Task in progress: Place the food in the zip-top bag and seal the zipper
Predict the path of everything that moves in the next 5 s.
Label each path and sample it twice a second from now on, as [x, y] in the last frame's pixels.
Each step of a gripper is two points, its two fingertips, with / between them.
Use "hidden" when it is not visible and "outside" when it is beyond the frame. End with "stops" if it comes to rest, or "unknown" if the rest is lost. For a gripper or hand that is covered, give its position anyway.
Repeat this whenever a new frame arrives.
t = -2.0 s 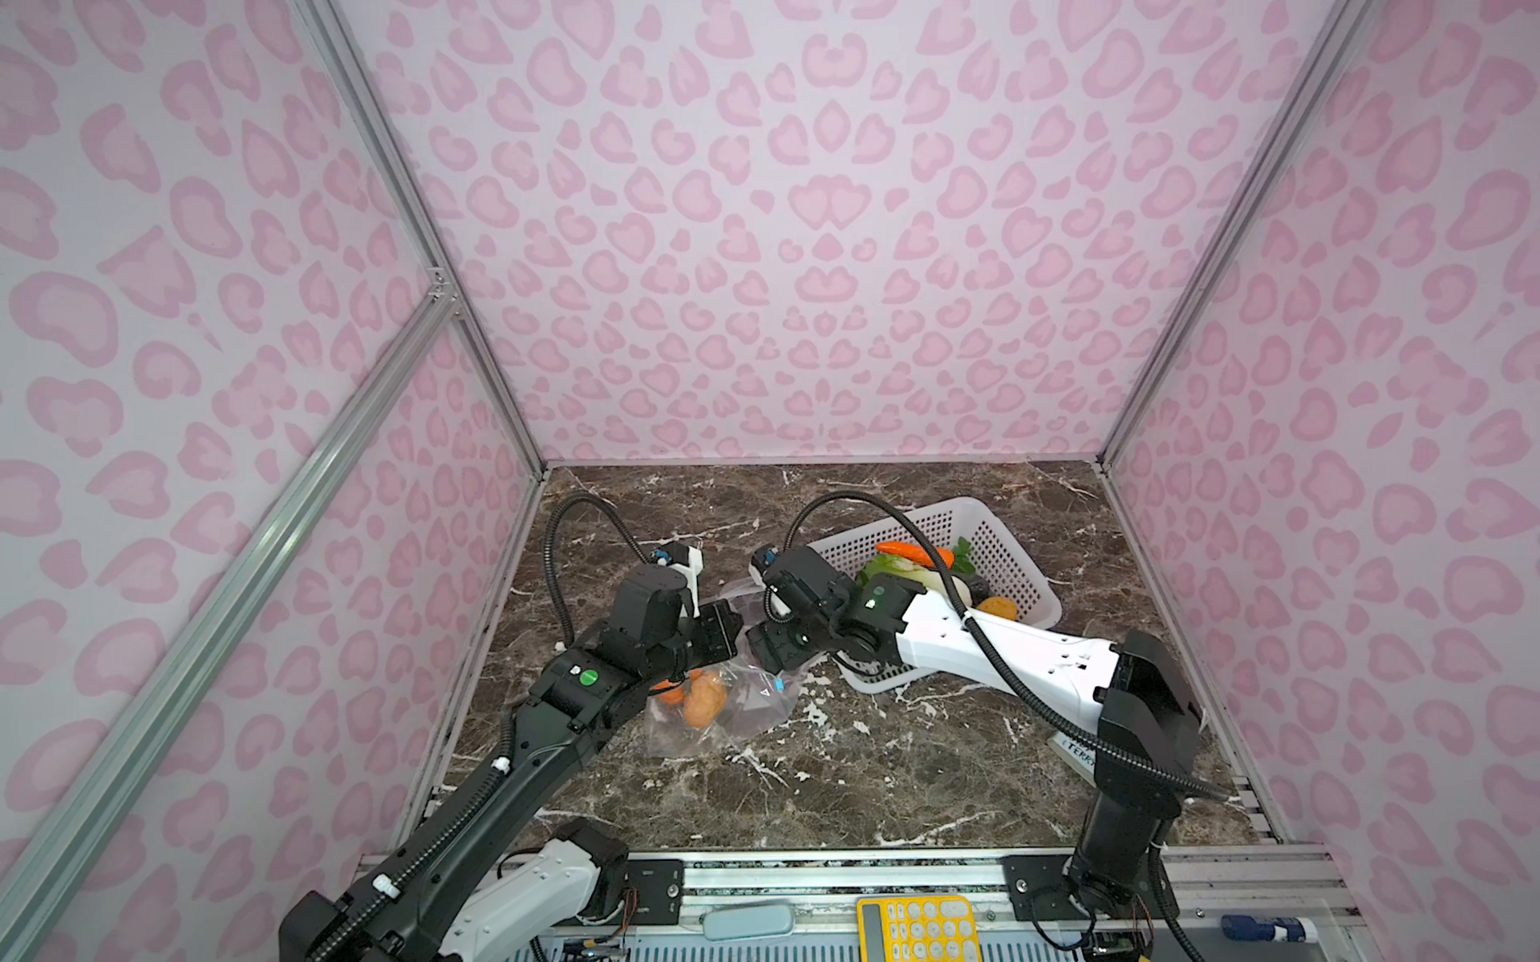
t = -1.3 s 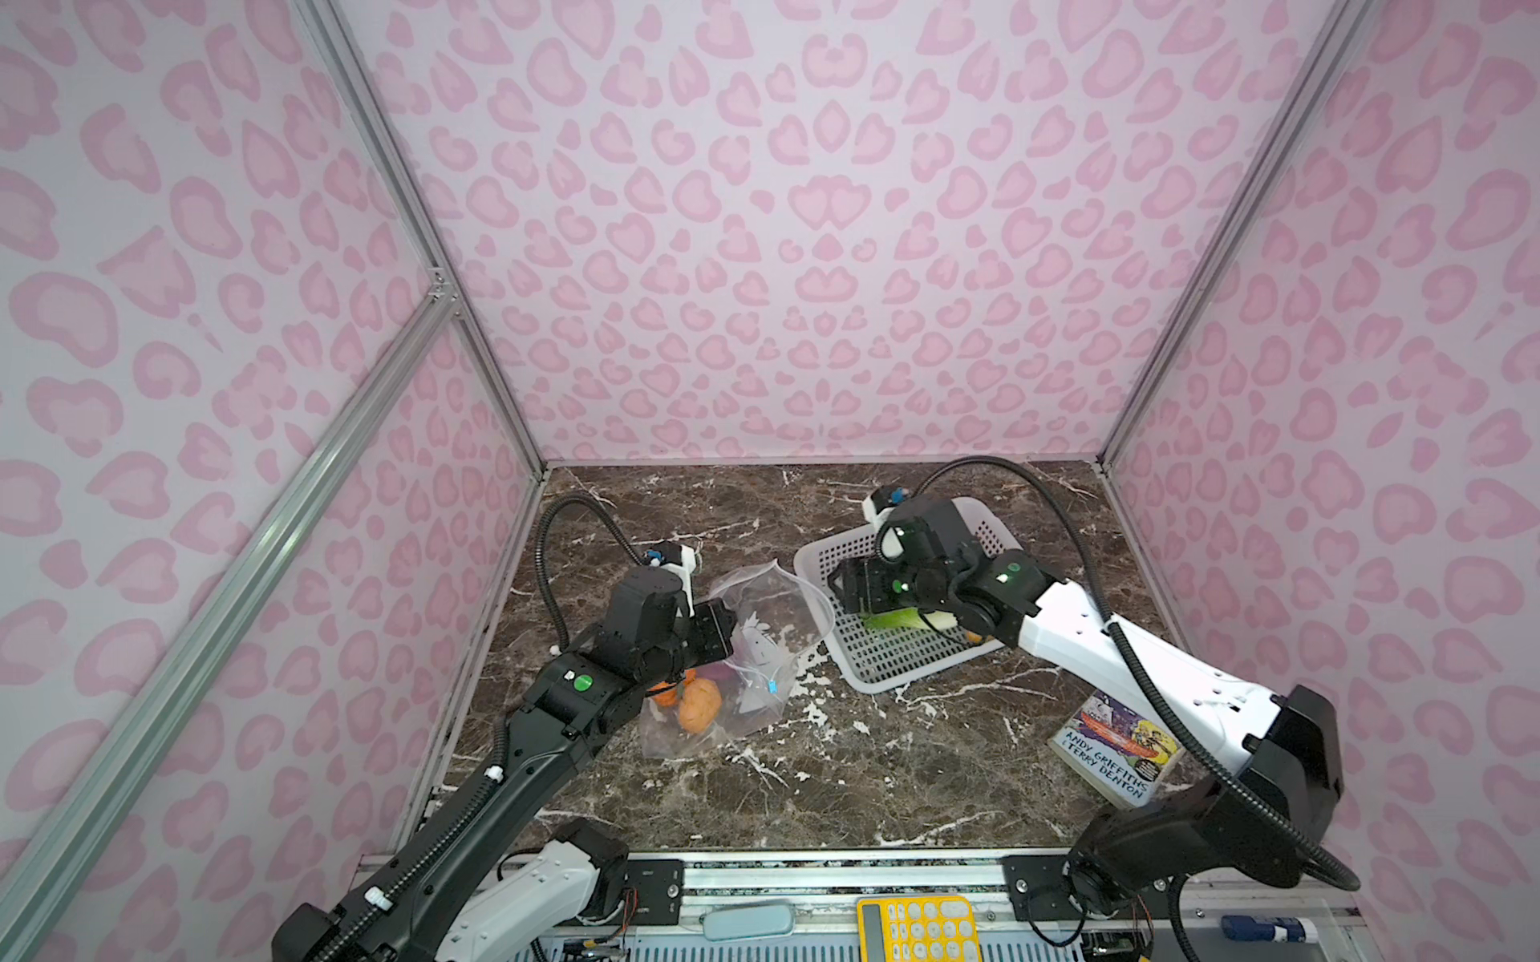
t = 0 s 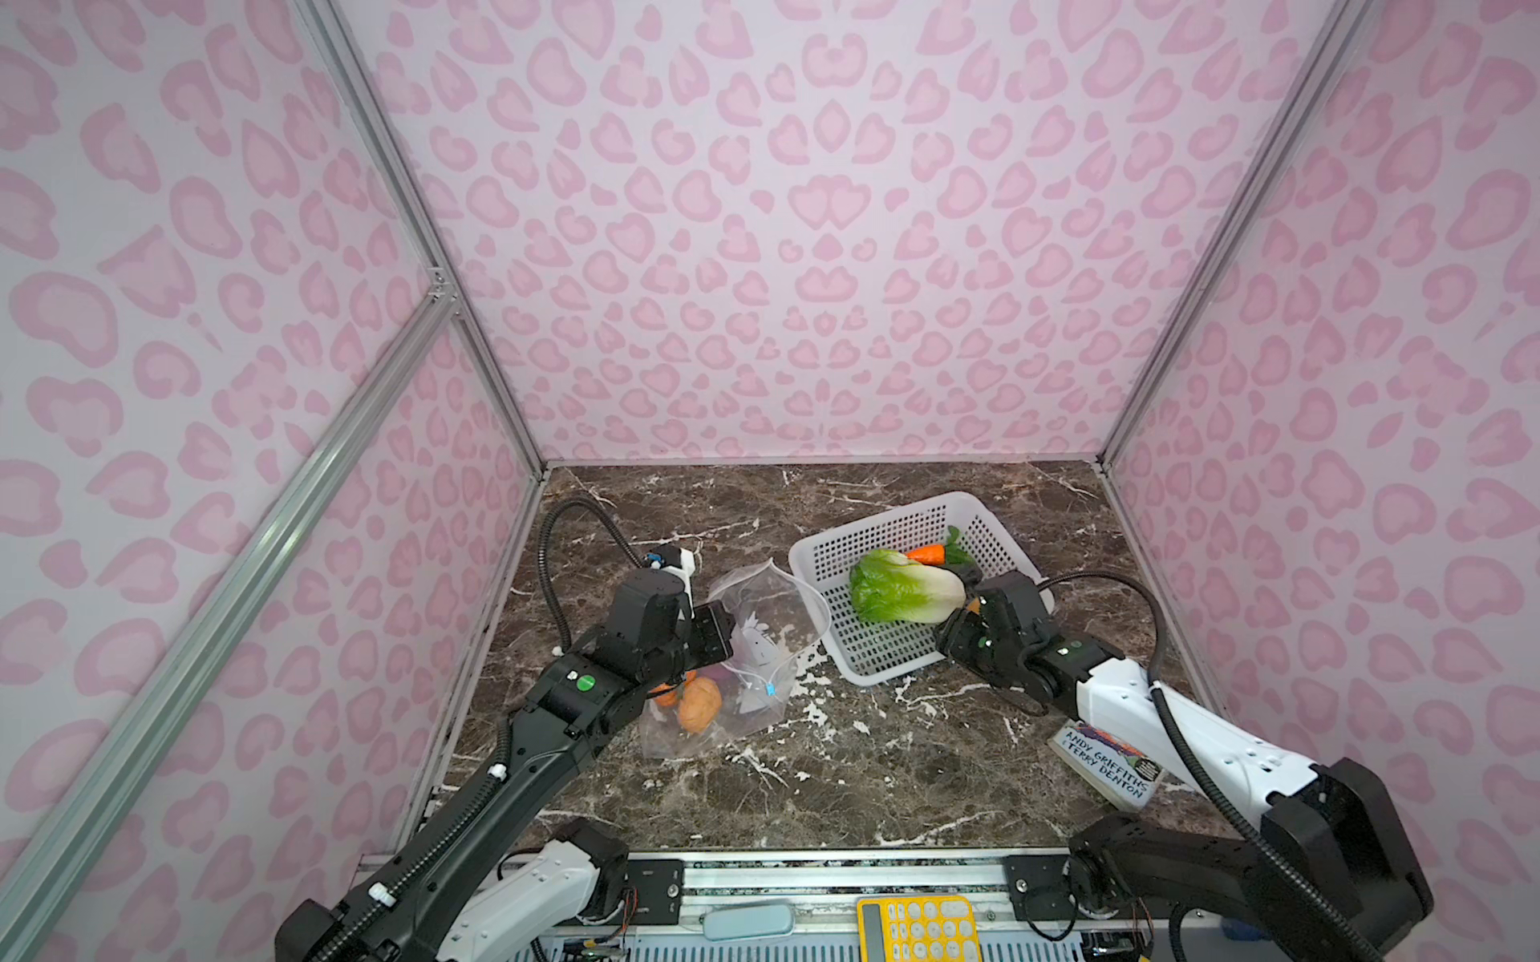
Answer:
white plastic basket: [919, 587] [897, 589] [899, 598] [906, 612] [918, 631] stops
carrot with green leaves: [919, 556] [888, 551] [883, 559] [871, 580] [854, 610] stops
green napa cabbage: [905, 589] [882, 594] [885, 604] [889, 622] [893, 646] [902, 652] stops
dark eggplant: [950, 570] [917, 556] [912, 560] [899, 573] [881, 595] [888, 599] [888, 599] [888, 599] [888, 599] [888, 599] hidden
yellow-orange potato: [982, 608] [964, 588] [965, 585] [957, 584] [938, 583] [946, 587] [946, 587] [949, 589] [949, 589] [933, 566] [876, 567]
small green pepper: [958, 558] [924, 540] [916, 543] [900, 556] [878, 576] [885, 580] [885, 580] [885, 580] [885, 580] [885, 580] hidden
robot's right gripper: [935, 632]/[966, 652] [950, 624]/[972, 633] [988, 628]/[1016, 635] [981, 624]/[992, 625] [991, 616]/[998, 615] [990, 604]/[1028, 596] [938, 582]/[975, 574] [928, 589]/[964, 581] [926, 594]/[962, 587] [935, 570]/[961, 566] [865, 571]/[885, 565]

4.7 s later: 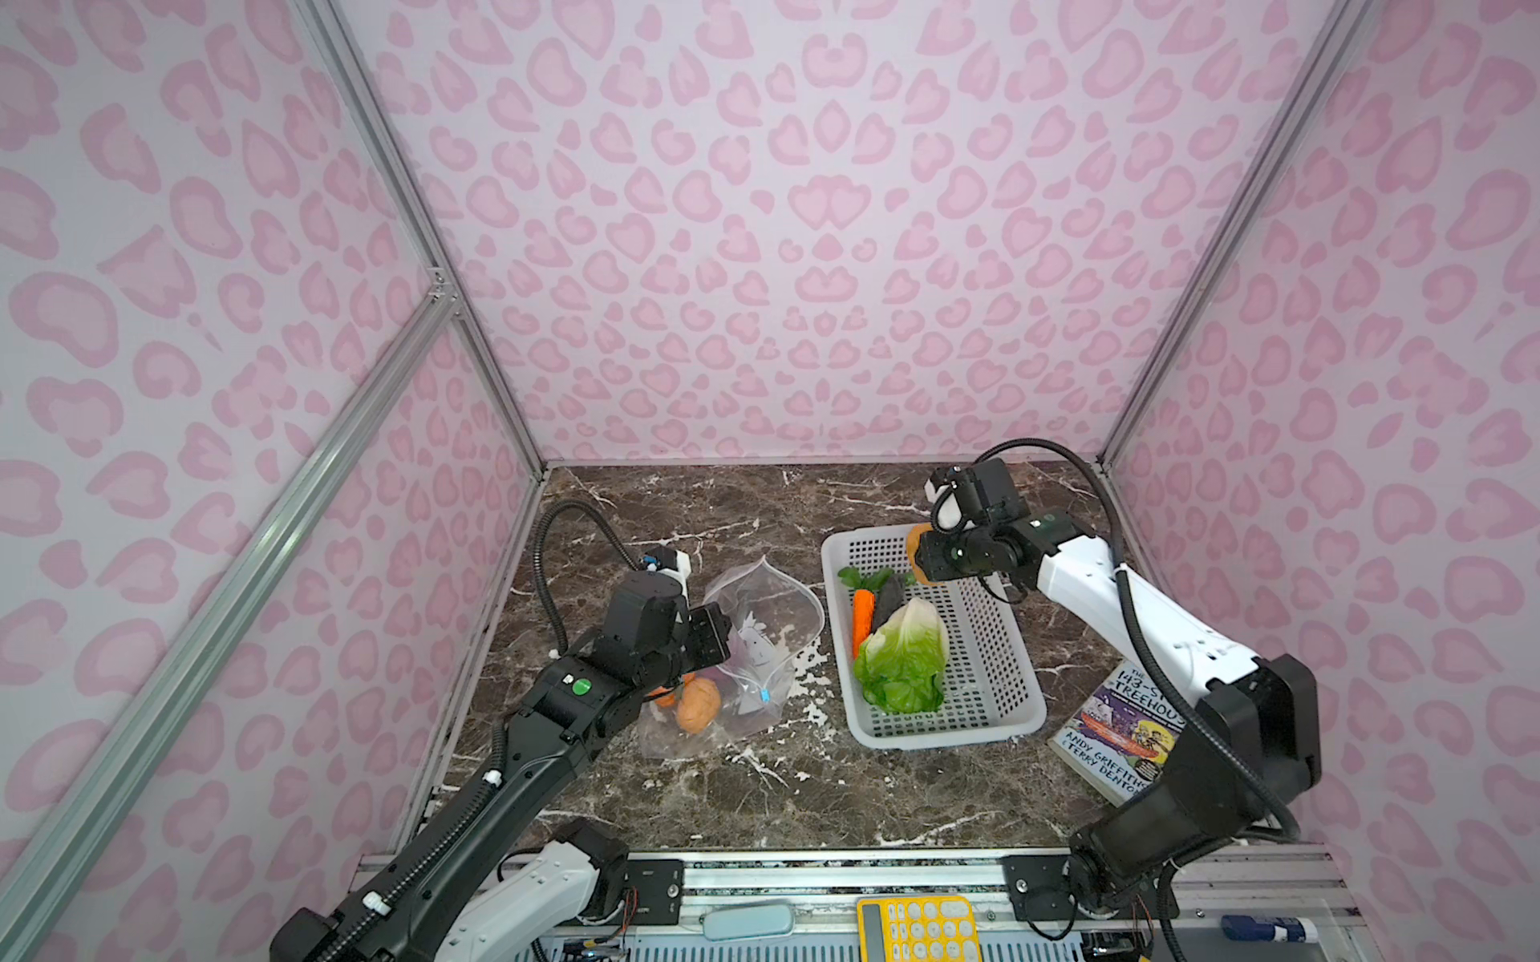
carrot with green leaves: [861, 616] [861, 616] [861, 616] [861, 616] [861, 616] [861, 616] [861, 616] [861, 616] [863, 616] [871, 608] [876, 576]
green napa cabbage: [902, 659] [902, 659] [902, 659] [902, 659] [902, 659] [902, 659] [902, 659] [902, 659] [905, 659] [916, 662] [939, 668]
yellow-orange potato: [924, 551] [834, 581] [762, 611] [758, 635] [750, 655] [741, 676] stops
robot's right gripper: [917, 560]/[941, 556] [807, 595]/[824, 585] [759, 625]/[775, 612] [761, 643]/[778, 630] [745, 660]/[780, 633] [793, 601]/[830, 582] [871, 598]/[905, 595] [850, 597]/[877, 598] [850, 607]/[875, 607] [858, 595]/[876, 595] [877, 535]/[895, 535]

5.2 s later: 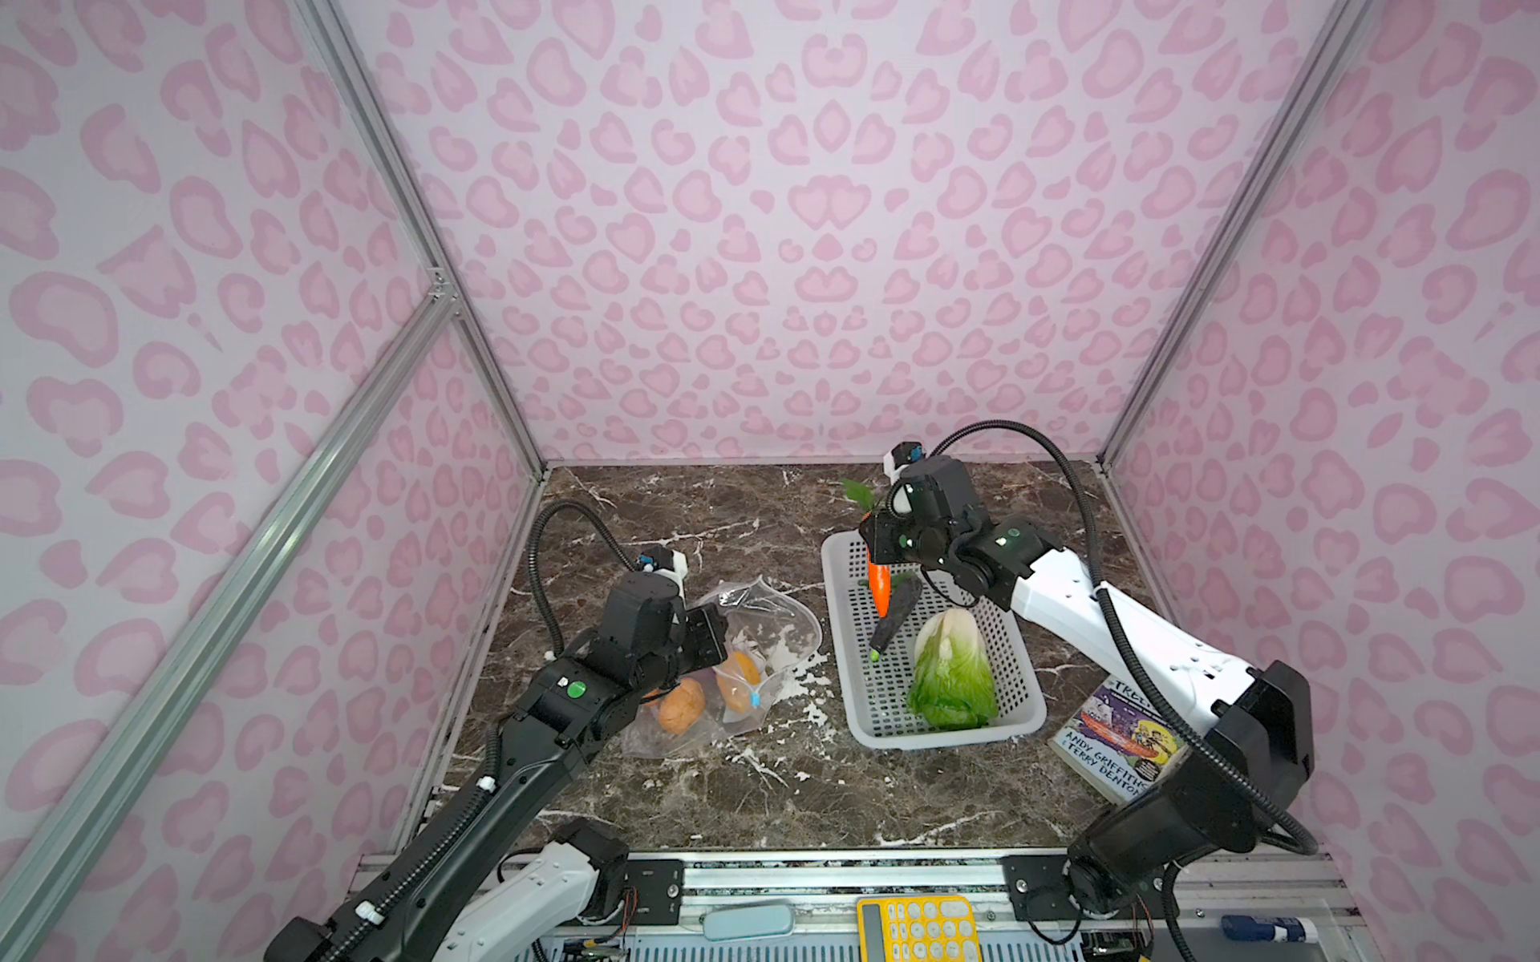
carrot with green leaves: [876, 558] [784, 582] [762, 607] [758, 633] [758, 645] [778, 652] stops
robot's right gripper: [861, 528]/[879, 527] [751, 559]/[765, 552] [742, 603]/[754, 592] [739, 617]/[752, 606] [735, 626]/[758, 609] [781, 601]/[809, 579] [826, 615]/[847, 606] [802, 637]/[823, 627] [778, 633]/[799, 620] [775, 597]/[800, 579] [787, 600]/[809, 585]

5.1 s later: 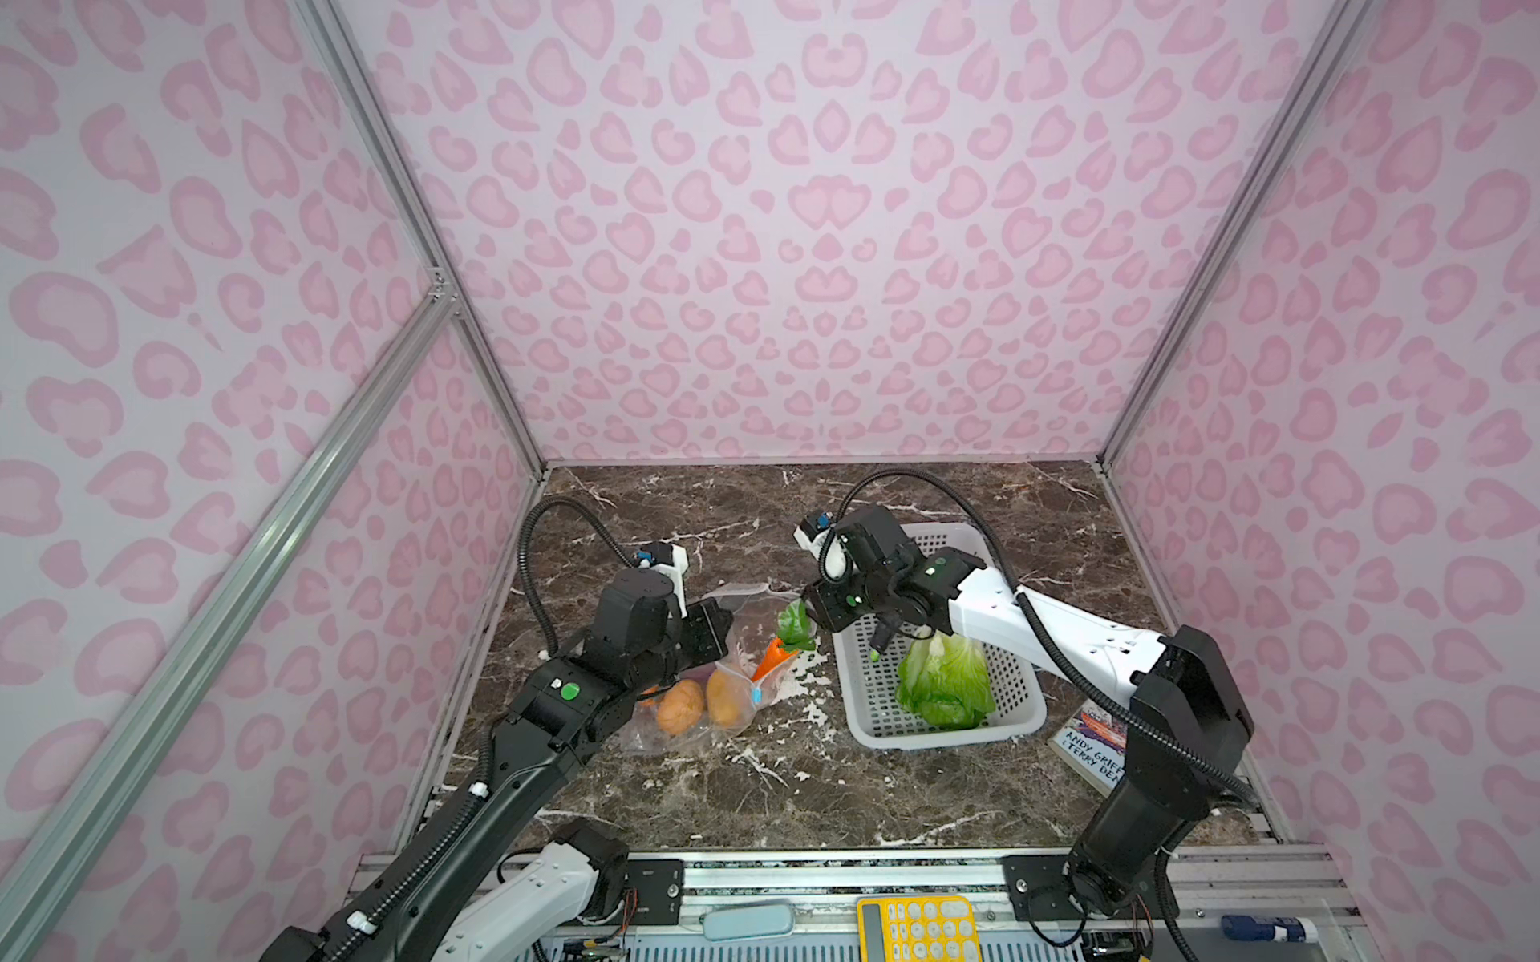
clear zip-top bag: [722, 671] [723, 670] [728, 657] [734, 629] [724, 625] [741, 623] [742, 629] [724, 643] [714, 661] stops
carrot with green leaves: [775, 652] [778, 654] [771, 655] [741, 647] [729, 637] [760, 617] [754, 604] [736, 616] [719, 664] [722, 678] [725, 681]
yellow-orange potato: [727, 700] [727, 698] [738, 690] [759, 677] [742, 674] [770, 651] [761, 644] [728, 672] [701, 699] stops
tan round potato: [681, 707] [682, 705] [700, 702] [736, 700] [724, 697] [775, 681] [769, 683] [715, 711] [664, 737] stops
bright orange fruit: [652, 690] [653, 689] [669, 683] [703, 669] [693, 663] [727, 662] [722, 667] [684, 677] [643, 695] stops
purple onion: [698, 676] [699, 675] [713, 658] [741, 618] [724, 623] [739, 616] [734, 625] [704, 649] [681, 671] stops
robot's left gripper: [731, 615]/[731, 614] [731, 615]/[732, 615] [725, 602]/[725, 602] [689, 585]/[690, 584] [683, 593]/[684, 593] [700, 609]/[700, 609] [703, 608]/[704, 607] [680, 581]/[681, 581] [698, 600]/[699, 600] [716, 607]/[716, 606] [721, 611]/[722, 611]
robot's right gripper: [798, 607]/[819, 594] [808, 642]/[821, 634] [799, 603]/[800, 602] [769, 579]/[771, 578] [772, 561]/[773, 560] [785, 578]/[787, 577] [787, 595]/[806, 585] [788, 579]/[789, 578] [783, 615]/[787, 613] [864, 567]/[889, 563] [898, 592]/[925, 593]

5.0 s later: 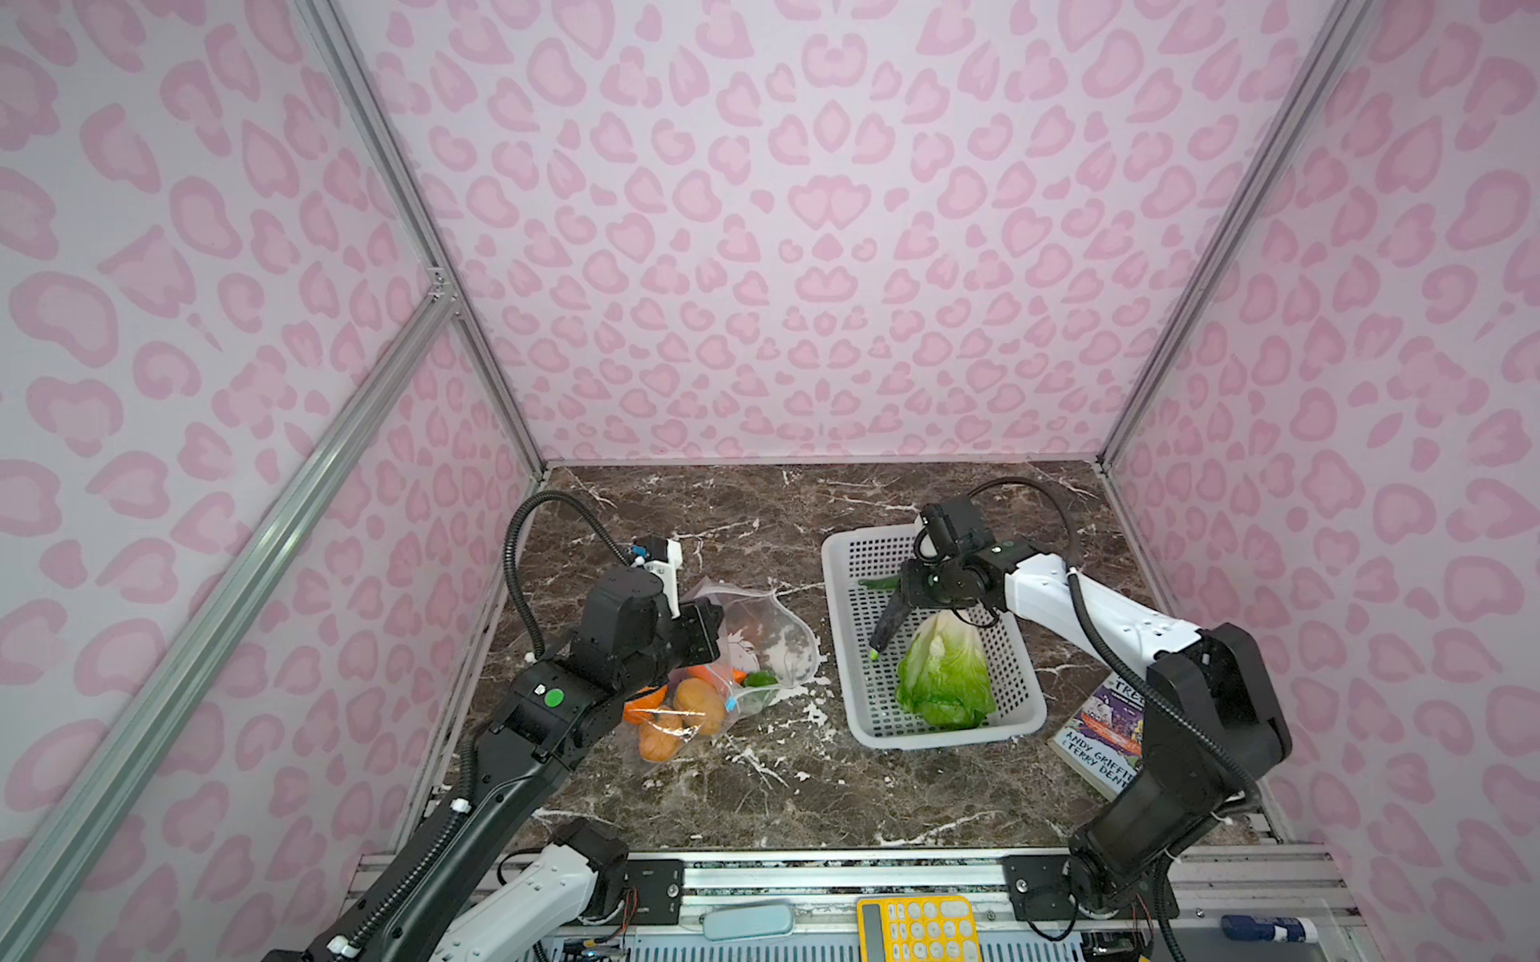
dark eggplant: [895, 613] [895, 613] [900, 616] [903, 595] [907, 574] [862, 596] [806, 628] [771, 652] [770, 659] [770, 663] [772, 642]
robot's right gripper: [899, 590]/[926, 591] [891, 598]/[919, 601] [890, 599]/[911, 602] [901, 579]/[918, 583] [901, 543]/[917, 547] [818, 535]/[832, 531] [754, 615]/[766, 599] [741, 634]/[752, 618] [725, 629]/[738, 614] [734, 648]/[748, 635] [756, 623]/[770, 616]

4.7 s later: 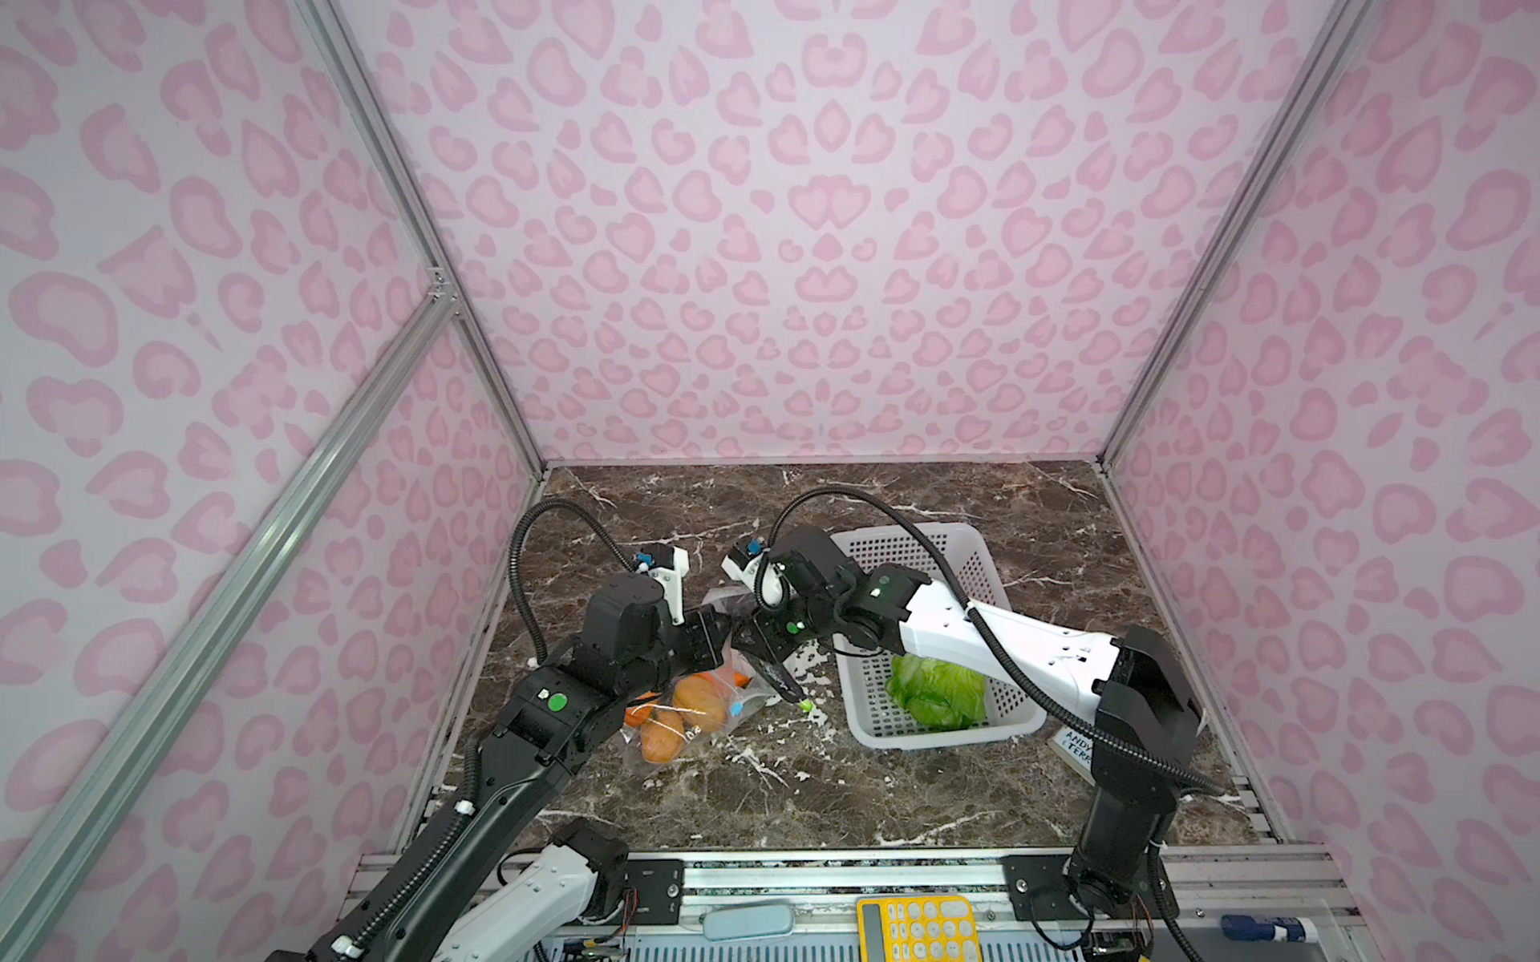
clear zip-top bag: [707, 676] [711, 673] [714, 671] [710, 670] [708, 668] [713, 667] [716, 666] [720, 666] [753, 632] [759, 624] [745, 639]
carrot with green leaves: [724, 676] [724, 676] [724, 676] [722, 676] [719, 676] [719, 676] [719, 676] [724, 676] [765, 649] [789, 630] [771, 646]
dark eggplant: [770, 664] [774, 628] [769, 607] [754, 631] [755, 642] [752, 644] [751, 643] [759, 639] [778, 605] [763, 613] [752, 629]
yellow-orange potato: [698, 702] [698, 702] [698, 702] [698, 702] [699, 703] [703, 704] [705, 705] [709, 702] [781, 678] [800, 669] [759, 681]
tan round potato: [659, 741] [659, 741] [659, 741] [659, 740] [660, 738] [663, 737] [664, 736] [670, 735] [762, 703] [780, 696] [734, 711]
bright orange fruit: [640, 705] [640, 705] [640, 705] [640, 704] [641, 702] [644, 701] [645, 700] [648, 700] [736, 676] [750, 671] [705, 681]
purple onion: [681, 681] [681, 681] [681, 681] [681, 681] [681, 680] [683, 679] [683, 678] [686, 677] [744, 636] [767, 619] [736, 640]
robot's left gripper: [733, 620]/[733, 620] [727, 615]/[728, 615] [728, 615]/[729, 615] [730, 614]/[731, 614] [726, 608]/[726, 608] [725, 608]/[726, 608] [725, 609]/[726, 609] [726, 610]/[726, 610] [713, 587]/[713, 587] [702, 595]/[702, 595] [684, 583]/[685, 583]
robot's right gripper: [733, 640]/[747, 629] [762, 616]/[775, 607] [751, 563]/[764, 553] [734, 591]/[748, 577] [737, 623]/[752, 609] [726, 625]/[753, 598] [795, 599]/[824, 583] [788, 635]/[804, 630] [792, 569]/[794, 569] [773, 581]/[775, 580] [788, 581]/[790, 580]

